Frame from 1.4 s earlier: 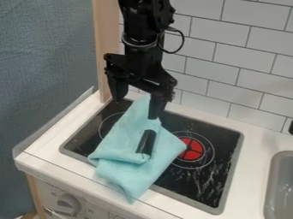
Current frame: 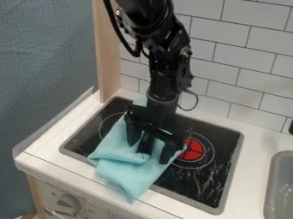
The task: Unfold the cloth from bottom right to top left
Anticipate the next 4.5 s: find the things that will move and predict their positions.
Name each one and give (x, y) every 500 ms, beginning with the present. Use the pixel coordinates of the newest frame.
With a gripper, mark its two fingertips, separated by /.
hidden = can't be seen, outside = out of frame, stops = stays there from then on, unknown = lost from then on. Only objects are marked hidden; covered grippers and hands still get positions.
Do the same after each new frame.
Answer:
light blue cloth: (135, 152) (135, 152) (136, 152) (135, 151) (132, 149) (129, 147) (128, 147) stops
black robot gripper: (131, 145)/(163, 164) (136, 152)/(153, 163) (137, 150)/(147, 157) (127, 138)/(135, 142) (101, 124)/(109, 128) (87, 127)/(96, 130) (79, 128)/(89, 132) (68, 124)/(94, 123) (57, 103)/(86, 112) (49, 99)/(78, 108)

